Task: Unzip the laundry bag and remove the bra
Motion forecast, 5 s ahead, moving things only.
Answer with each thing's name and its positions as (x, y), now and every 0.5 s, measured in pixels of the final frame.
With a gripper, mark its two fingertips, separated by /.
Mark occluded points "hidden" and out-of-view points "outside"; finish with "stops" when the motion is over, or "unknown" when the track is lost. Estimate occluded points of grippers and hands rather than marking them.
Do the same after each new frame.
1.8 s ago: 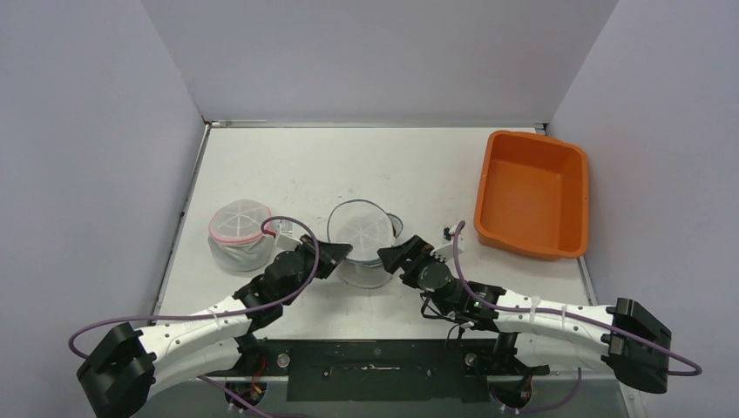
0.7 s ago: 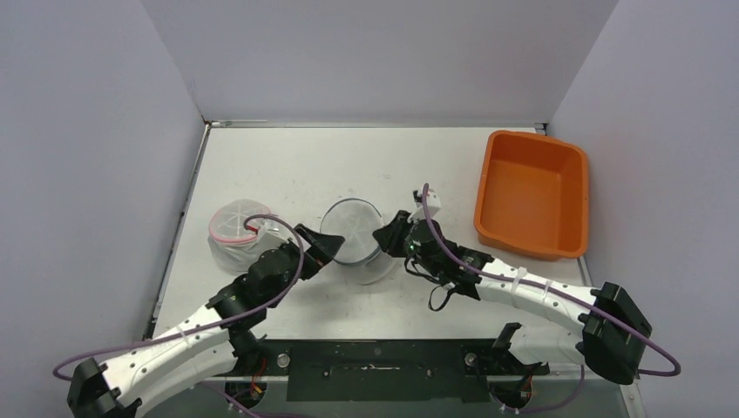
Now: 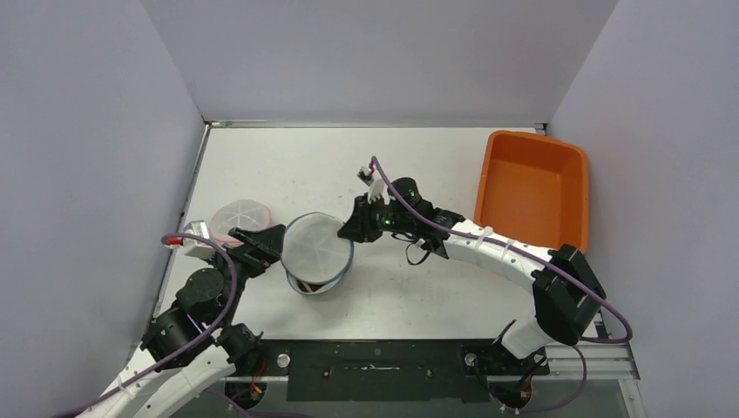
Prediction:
grey-trimmed white mesh laundry bag: (318, 253) (354, 262) (354, 256) (353, 253) (352, 256) (351, 255) (349, 254) (350, 253) (352, 251) (353, 252) (361, 258)
dark red bra: (314, 266) hidden hidden hidden hidden hidden hidden hidden hidden hidden (357, 252)
robot's left gripper: (259, 239)/(283, 224) (290, 254)/(317, 244) (305, 262)/(331, 254) (306, 262)/(325, 252) (317, 271)/(328, 265) (317, 271)/(325, 267) (322, 271)/(323, 271) (331, 264)/(332, 263) (336, 260)/(337, 260) (336, 259)/(338, 259) (333, 255)/(334, 255)
robot's right gripper: (339, 233)/(342, 231) (375, 250)/(379, 248) (380, 252)/(402, 242) (359, 257)/(373, 248) (354, 282)/(366, 272) (359, 279)/(371, 270) (357, 280)/(377, 267) (318, 239)/(354, 228) (324, 241)/(353, 233) (345, 238)/(350, 237) (374, 242)/(377, 241)

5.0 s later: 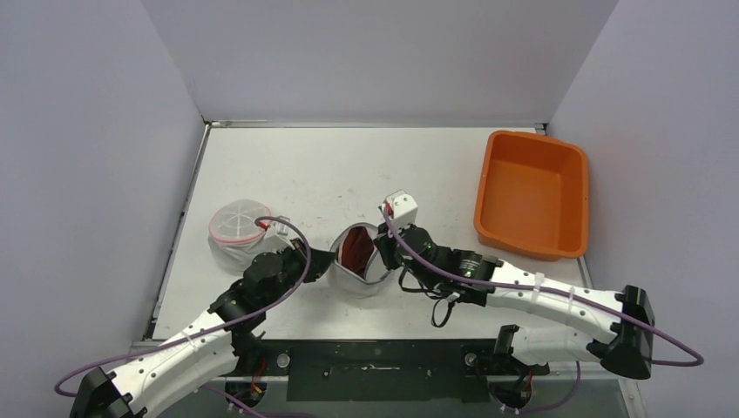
grey-trimmed white mesh laundry bag: (361, 259) (360, 237) (372, 240) (356, 241) (345, 239) (342, 239) (342, 241) (347, 249) (366, 238) (378, 243) (381, 242)
dark red bra: (357, 252) (357, 233) (348, 240) (337, 237) (331, 234) (329, 234) (332, 235) (345, 239) (368, 228) (380, 234) (379, 236)
robot's left gripper: (333, 253)/(334, 253) (332, 232)/(334, 232) (321, 244)/(322, 243) (311, 251)/(312, 250) (308, 253)/(309, 252) (309, 255)/(310, 254) (311, 258)/(312, 257) (314, 258)/(315, 257) (327, 231)/(328, 231) (338, 246)/(340, 245) (346, 248)/(347, 248)
robot's right gripper: (375, 241)/(379, 239) (391, 214)/(395, 212) (435, 219)/(440, 219) (421, 219)/(451, 217) (355, 243)/(382, 236) (348, 236)/(375, 232) (339, 217)/(363, 214) (368, 243)/(371, 242) (405, 233)/(408, 232) (412, 244)/(417, 244) (403, 241)/(432, 239)

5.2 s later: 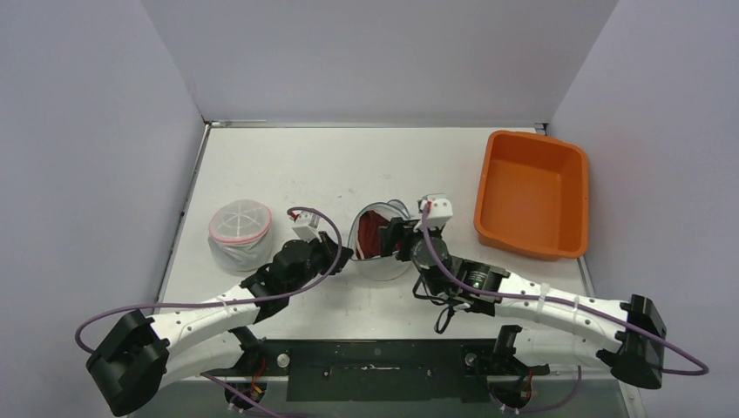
grey-trimmed white mesh laundry bag: (382, 240) (387, 240) (387, 238) (388, 240) (390, 246) (392, 247) (393, 249) (394, 250) (395, 264) (398, 272) (400, 271)
dark red bra: (376, 236) (379, 236) (379, 236) (386, 238) (395, 242) (394, 246) (395, 247) (397, 248) (395, 244) (382, 237) (385, 216)
beige bra: hidden hidden hidden hidden (377, 248) (378, 252) (378, 252) (379, 253) (380, 262) stops
robot's right gripper: (380, 229)/(409, 226) (357, 241)/(383, 235) (356, 233)/(381, 231) (374, 232)/(381, 232) (395, 239)/(401, 238) (376, 239)/(400, 238) (390, 244)/(403, 244) (397, 246)/(401, 246) (391, 235)/(396, 234) (375, 231)/(378, 229) (377, 213)/(380, 210)

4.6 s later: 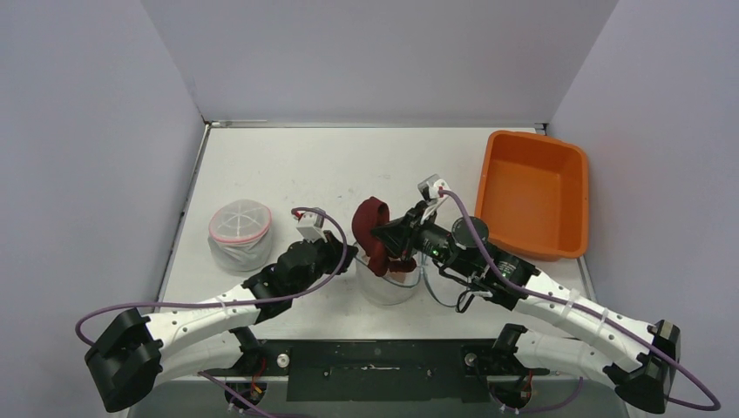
dark red bra: (378, 236) (387, 210) (440, 166) (526, 150) (538, 143) (530, 178) (526, 184) (522, 182) stops
beige bra: (386, 270) (381, 263) (372, 259) (367, 259) (364, 256) (363, 256) (363, 256) (363, 256) (362, 258) (361, 261) (365, 268)
robot's left gripper: (355, 247)/(357, 247) (351, 246)/(352, 245) (342, 248)/(344, 248) (335, 250)/(336, 249) (333, 250)/(336, 249) (336, 250)/(338, 249) (335, 251)/(337, 250) (335, 251)/(337, 251) (332, 251)/(334, 251) (335, 259)/(338, 259) (329, 265)/(348, 262)
robot's right gripper: (373, 229)/(376, 226) (383, 204)/(386, 201) (433, 145)/(439, 144) (513, 131)/(518, 133) (526, 128)/(531, 130) (535, 162)/(539, 164) (511, 163)/(527, 171) (509, 147)/(538, 163) (431, 133)/(463, 144) (360, 264)/(374, 255) (364, 306)/(376, 296)

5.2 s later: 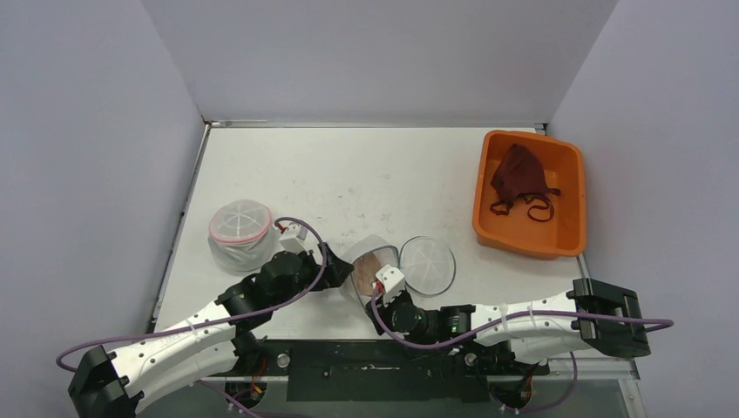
grey-trimmed white mesh laundry bag: (396, 268) (396, 269) (394, 269) (389, 269) stops
beige bra: (368, 272) (367, 272) (364, 272) (359, 272) (355, 272) (351, 276) (350, 274) hidden hidden (350, 276) hidden
robot's left gripper: (328, 268)/(352, 265) (334, 269)/(357, 271) (334, 272)/(348, 274) (337, 273)/(339, 273) (334, 272)/(336, 273) (329, 275)/(330, 275) stops
robot's right gripper: (366, 310)/(381, 296) (362, 309)/(383, 290) (361, 307)/(382, 289) (357, 292)/(379, 277) (342, 292)/(358, 281) (348, 307)/(368, 292) (337, 276)/(361, 265) (328, 283)/(349, 272) (346, 276)/(352, 274) (352, 280)/(371, 273) (333, 277)/(361, 266)

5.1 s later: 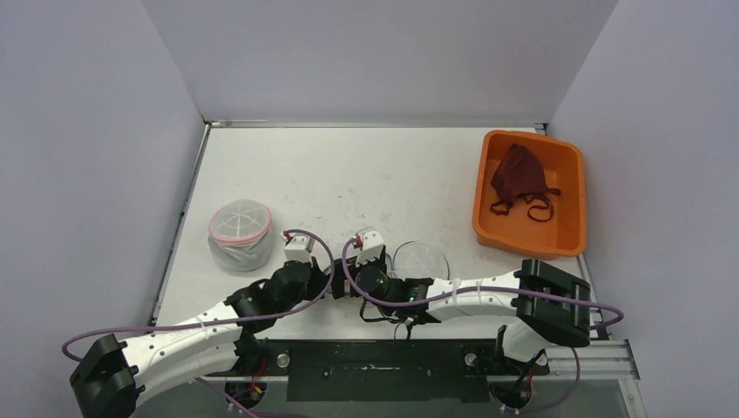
grey-trimmed white mesh laundry bag: (383, 269) (383, 269) (382, 268) (380, 275) (368, 281) (373, 286) (375, 287) (376, 288) (371, 298) (366, 315) (369, 309)
beige bra: hidden hidden (352, 274) (359, 272) (364, 269) (365, 277) (367, 277) (367, 278) (361, 272) (367, 252) (406, 189)
robot's left gripper: (326, 277)/(328, 277) (327, 277)/(329, 277) (328, 277)/(330, 277) (326, 273)/(328, 273) (325, 272)/(327, 272) (337, 271)/(339, 272) (342, 271)/(343, 271) (342, 270)/(343, 270) (340, 270)/(341, 271) (338, 268)/(339, 268) (340, 249)/(342, 249)
robot's right gripper: (329, 276)/(358, 265) (335, 281)/(359, 273) (345, 275)/(349, 273) (354, 270)/(359, 269) (367, 269)/(371, 267) (362, 282)/(375, 276) (354, 285)/(373, 276) (362, 281)/(366, 279) (352, 291)/(354, 286) (360, 263)/(362, 258) (419, 170)/(425, 170)

